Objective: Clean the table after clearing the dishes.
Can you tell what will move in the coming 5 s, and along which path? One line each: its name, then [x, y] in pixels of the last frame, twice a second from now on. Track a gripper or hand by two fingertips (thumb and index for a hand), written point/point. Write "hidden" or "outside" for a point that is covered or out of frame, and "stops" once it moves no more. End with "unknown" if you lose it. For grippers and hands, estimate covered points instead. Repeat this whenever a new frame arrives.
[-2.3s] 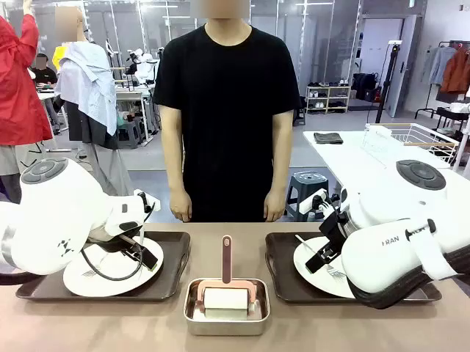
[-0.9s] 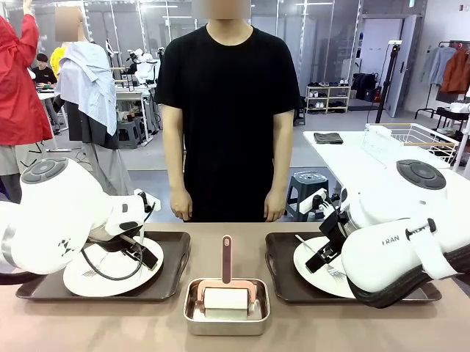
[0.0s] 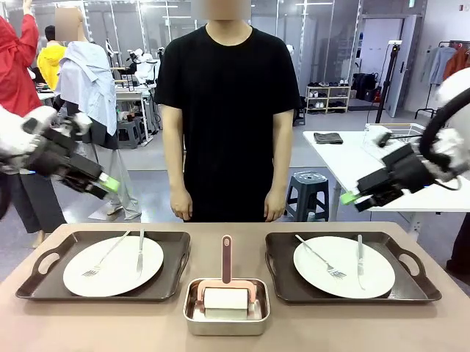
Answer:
dark brown tray: [109, 266] [109, 266] [109, 266] [109, 266] [121, 259] [139, 248] [158, 237] [255, 191] [316, 161] [340, 159] [347, 155]
white plate: [113, 266] [113, 266] [113, 266] [113, 266] [124, 259] [143, 247] [162, 235] [255, 188] [316, 158] [337, 157] [345, 153]
silver fork: [106, 256] [106, 256] [106, 256] [106, 256] [116, 250] [133, 240] [150, 230] [242, 188] [312, 161] [335, 158] [344, 155]
silver knife: [140, 254] [140, 254] [140, 254] [140, 254] [149, 247] [164, 236] [179, 225] [256, 180] [311, 155] [332, 153] [340, 150]
hand on the left: [191, 215]/[187, 220] [191, 215]/[187, 220] [196, 214]/[191, 219] [171, 211]/[166, 217] [140, 211]/[134, 219] [119, 215]/[112, 225] [98, 219]/[90, 230] [206, 195]/[203, 204] [308, 169]/[306, 177] [346, 166]/[342, 173] [354, 161]/[349, 168]
hand on the right: [265, 216]/[269, 221] [265, 216]/[269, 221] [269, 216]/[272, 221] [257, 213]/[258, 220] [239, 211]/[241, 217] [226, 211]/[231, 215] [212, 210]/[221, 213] [262, 168]/[271, 168] [287, 147]/[293, 144] outside outside
robot's left gripper: [112, 186]/[104, 194] [40, 178]/[36, 199] outside outside outside outside outside outside outside [40, 162]/[34, 178] [136, 194]/[134, 186]
robot's right gripper: [361, 210]/[349, 200] [469, 220]/[466, 193] outside stops

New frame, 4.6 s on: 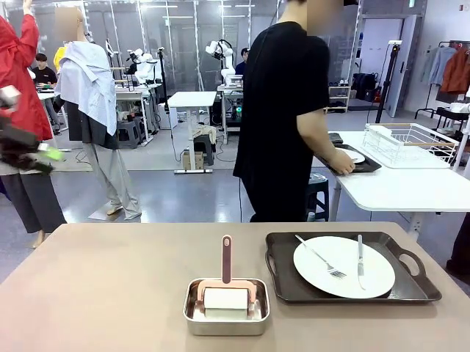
silver fork: [339, 157] [345, 154] [347, 154] [347, 154] [348, 154] [348, 140] [347, 107] [351, 108] [354, 107] [371, 105] [380, 121]
dark gray cloth: [328, 138] [328, 138] [328, 138] [328, 138] [327, 137] [333, 129] [351, 109] [350, 114] [347, 113] [332, 114] [328, 121]
hand on the left: [353, 165]/[349, 172] [355, 161]/[350, 167] [358, 158]/[354, 164] [351, 152]/[347, 158] [347, 149]/[343, 154] [349, 137]/[344, 143] [352, 109]/[350, 114] [346, 110]/[345, 116] [347, 112]/[345, 118] [366, 108]/[366, 114] [382, 113]/[381, 121]
hand on the right: outside outside outside outside [319, 139]/[324, 141] [325, 126]/[330, 128] [342, 100]/[348, 102] [341, 104]/[350, 106] [342, 105]/[351, 106] outside outside
robot's left gripper: [63, 158]/[56, 170] [144, 209]/[145, 196] [160, 227]/[163, 207] [158, 226]/[162, 207] [185, 220]/[193, 202] [211, 212]/[222, 199] [219, 230]/[228, 219] [219, 241]/[228, 233] [220, 251]/[227, 244] [224, 267]/[230, 261] [225, 268]/[228, 265]

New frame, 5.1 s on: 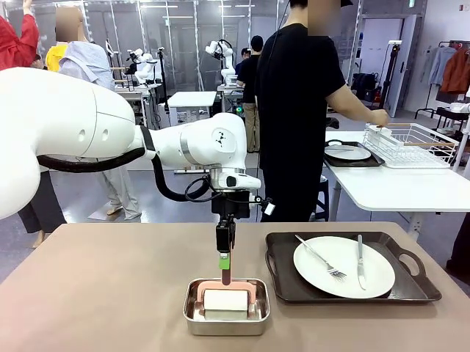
pink lint roller: [226, 287] [225, 285] [205, 263] [185, 242] [165, 221] [168, 230] [170, 239] [166, 254] [151, 257] [120, 249] [86, 240]
silver fork: [381, 125] [381, 135] stops
silver knife: [342, 150] [342, 150] [344, 140] [346, 131] [349, 122] [344, 113] [341, 103] [341, 109] [339, 112] [353, 119] [371, 128]
dark gray cloth: [328, 123] [325, 125] [326, 125] [327, 126] [328, 127] [340, 118] [345, 109] [344, 115] [340, 114] [335, 117] [331, 123]
hand on the left: [385, 114]/[384, 123] [386, 124]/[381, 131] [376, 123]/[372, 130] [366, 122]/[363, 129] [356, 122]/[353, 128] [347, 115]/[345, 121] [341, 107]/[341, 113] [340, 111]/[339, 117] [337, 114]/[336, 121] [353, 117]/[351, 124] [373, 120]/[371, 128]
robot's left gripper: [225, 268]/[227, 266] [225, 263]/[226, 263] [196, 191]/[194, 190] [158, 204]/[153, 205] [159, 203]/[154, 203] [164, 213]/[158, 215] [161, 221]/[156, 224] [155, 238]/[150, 242] [141, 242]/[136, 246] [99, 238]/[95, 242] [67, 231]/[62, 233]

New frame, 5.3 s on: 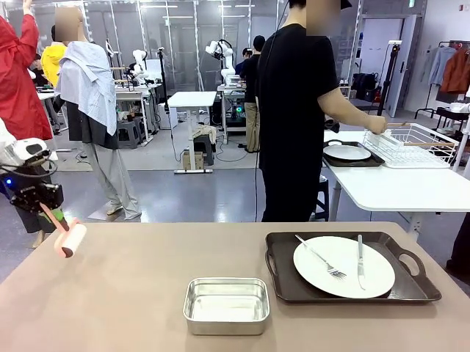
pink lint roller: [66, 234] [65, 209] [65, 208] [75, 204] [128, 223] [191, 249] [203, 258] [215, 268] [226, 277] [227, 283] [225, 285]
white plate: [347, 153] [347, 152] [344, 147] [340, 137] [339, 133] [339, 130] [343, 128] [347, 126] [365, 127] [402, 117] [423, 120]
dark gray cloth: [329, 126] [328, 128] [330, 128] [345, 125] [351, 123] [354, 121] [346, 121] [339, 121] [344, 112] [341, 106] hidden
hand on the left: [386, 122]/[383, 130] [367, 149]/[363, 156] [356, 146]/[351, 153] [347, 134]/[342, 140] [345, 129]/[340, 136] [344, 127]/[339, 133] [347, 125]/[342, 132] [350, 123]/[345, 130] [365, 123]/[360, 131] [403, 113]/[396, 122] [429, 110]/[427, 120]
hand on the right: outside outside outside [339, 122]/[345, 124] [340, 120]/[347, 123] [342, 117]/[350, 122] [337, 117]/[346, 120] [333, 116]/[342, 118] [335, 108]/[344, 108] outside outside
robot's left gripper: [60, 214]/[54, 215] [59, 181]/[52, 181] [59, 193]/[53, 194] [62, 190]/[56, 191] [149, 174]/[146, 171] [188, 228]/[189, 223] [186, 226]/[187, 222] [212, 250]/[213, 245] [230, 257]/[231, 252] [227, 267]/[227, 263] [228, 266]/[228, 256]

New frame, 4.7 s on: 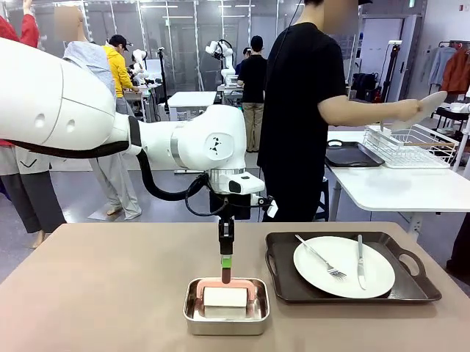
white plate: [419, 111] [426, 127] [430, 131] stops
dark gray cloth: [336, 107] hidden hidden hidden [330, 135] stops
hand on the left: [422, 106]/[415, 115] [434, 114]/[435, 123] [438, 126]/[435, 135] [399, 146]/[394, 154] [325, 170]/[320, 176] [302, 179]/[296, 185] [294, 179]/[288, 185] [286, 179]/[281, 185] [249, 184]/[245, 190] [201, 196]/[198, 201] [197, 204]/[195, 210]
hand on the right: outside outside outside outside outside [316, 141]/[323, 142] [312, 151]/[317, 153] [308, 161]/[311, 165] [294, 175]/[295, 179] [274, 192]/[276, 197] [268, 208]/[271, 213]
robot's left gripper: [227, 266]/[227, 262] [229, 265]/[229, 252] [230, 257]/[229, 242] [230, 258]/[230, 243] [231, 255]/[230, 241] [182, 177]/[176, 186] [95, 166]/[97, 189] [12, 161]/[22, 186] outside stops

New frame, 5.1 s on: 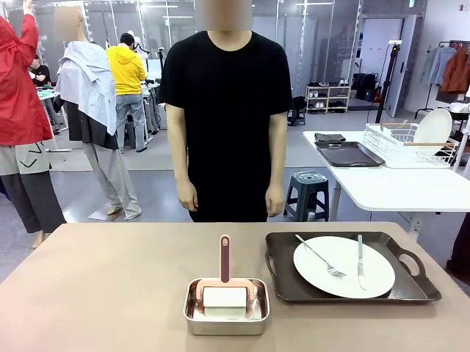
dark brown tray: [347, 268] [347, 268] [346, 267] [315, 246] [280, 215] [278, 183] [308, 163] [326, 158] [343, 154] [350, 154] [350, 153]
white plate: [344, 267] [343, 267] [342, 266] [313, 244] [280, 213] [278, 181] [310, 160] [326, 156] [341, 152] [348, 153] [350, 153]
silver fork: [322, 258] [321, 258] [320, 257] [292, 237] [262, 209] [261, 180] [297, 162] [315, 158] [334, 153] [343, 154] [344, 154]
silver knife: [361, 262] [361, 262] [359, 260] [327, 238] [291, 207] [285, 176] [309, 156] [324, 153] [339, 149] [346, 150] [347, 150]
hand on the left: [196, 205]/[194, 211] [236, 223]/[234, 231] [269, 243]/[263, 252] [243, 225]/[239, 235] [218, 200]/[215, 211] [226, 179]/[225, 187] [277, 166]/[274, 173] [303, 161]/[299, 168] [328, 156]/[325, 162] [340, 155]/[337, 162] [343, 152]/[340, 158]
hand on the right: [267, 211]/[270, 216] [379, 224]/[388, 229] [387, 244]/[398, 243] [346, 221]/[356, 219] [304, 192]/[312, 191] [285, 165]/[291, 164] [293, 150]/[299, 147] outside outside outside outside
bystander's hand: outside outside outside outside [41, 175]/[53, 180] [9, 173]/[6, 180] outside outside outside outside outside
robot's right gripper: outside outside outside outside outside outside outside [393, 153]/[387, 138] [298, 197]/[290, 209] [296, 198]/[289, 214] [287, 200]/[282, 216]

